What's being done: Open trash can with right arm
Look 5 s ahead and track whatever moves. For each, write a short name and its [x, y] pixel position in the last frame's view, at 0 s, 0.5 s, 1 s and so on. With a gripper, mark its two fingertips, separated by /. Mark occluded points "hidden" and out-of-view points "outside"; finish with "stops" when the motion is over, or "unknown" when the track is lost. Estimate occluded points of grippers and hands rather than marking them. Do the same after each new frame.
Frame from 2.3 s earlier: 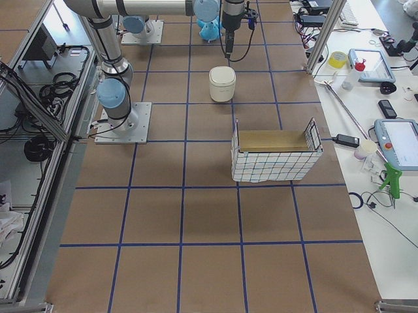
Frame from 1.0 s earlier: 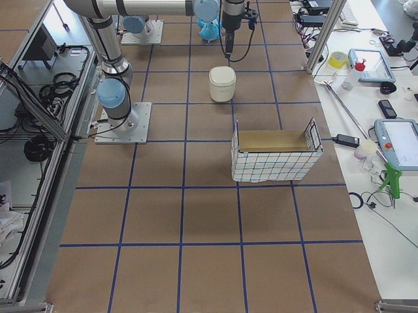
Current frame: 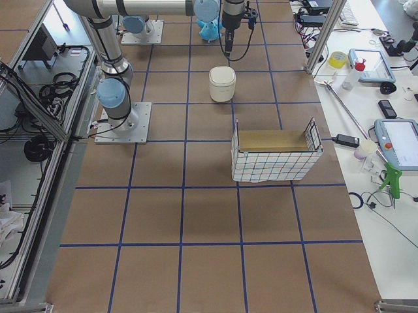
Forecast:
black robot gripper: [227, 56]/[227, 55] [226, 50]/[226, 48] [226, 49]/[226, 48] [228, 58]/[228, 57] [227, 67]/[227, 66] [226, 71]/[226, 70] [225, 74]/[225, 73] [225, 77]/[225, 75] stops

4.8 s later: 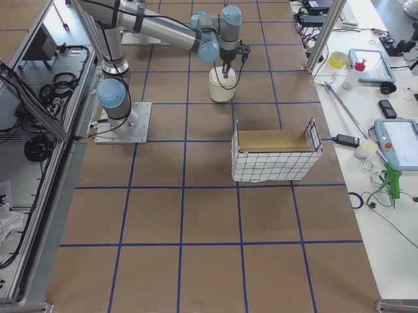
black robot gripper: [225, 78]/[225, 77] [226, 78]/[226, 77] [225, 75]/[225, 74] [224, 72]/[224, 70] [223, 61]/[223, 60] [227, 58]/[227, 56] [230, 54]/[230, 53] [229, 53]/[229, 50] [224, 53]/[225, 47] stops

